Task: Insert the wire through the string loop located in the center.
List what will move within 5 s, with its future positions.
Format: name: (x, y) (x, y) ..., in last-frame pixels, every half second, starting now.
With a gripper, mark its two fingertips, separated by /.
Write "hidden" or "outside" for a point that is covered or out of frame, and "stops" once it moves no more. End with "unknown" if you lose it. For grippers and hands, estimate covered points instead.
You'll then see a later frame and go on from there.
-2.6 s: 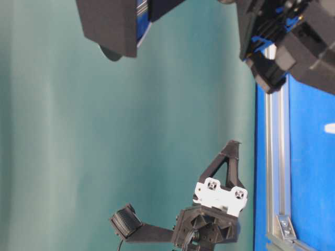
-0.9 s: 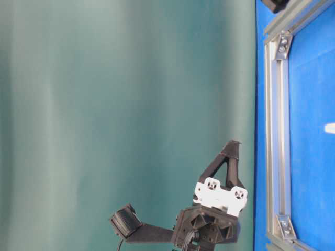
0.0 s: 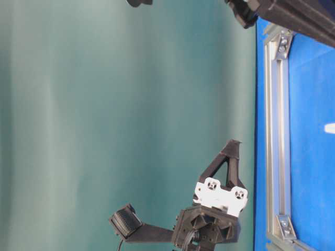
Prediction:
left gripper: (234, 141)/(238, 142) (234, 141)/(238, 142) (234, 141)/(238, 142) (234, 141)/(238, 142) (234, 141)/(238, 142) (234, 141)/(238, 142) (234, 141)/(238, 142) (235, 140)/(238, 141) (238, 137)/(241, 138) (257, 134)/(261, 136) (288, 146)/(294, 149)

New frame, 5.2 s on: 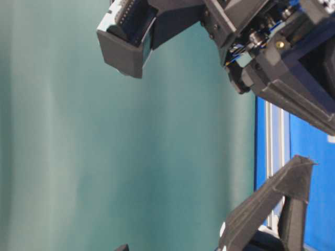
left gripper: (302, 157)/(310, 160) (303, 158)/(321, 168) (309, 160)/(330, 175) (326, 163)/(334, 177) outside outside outside outside outside outside outside

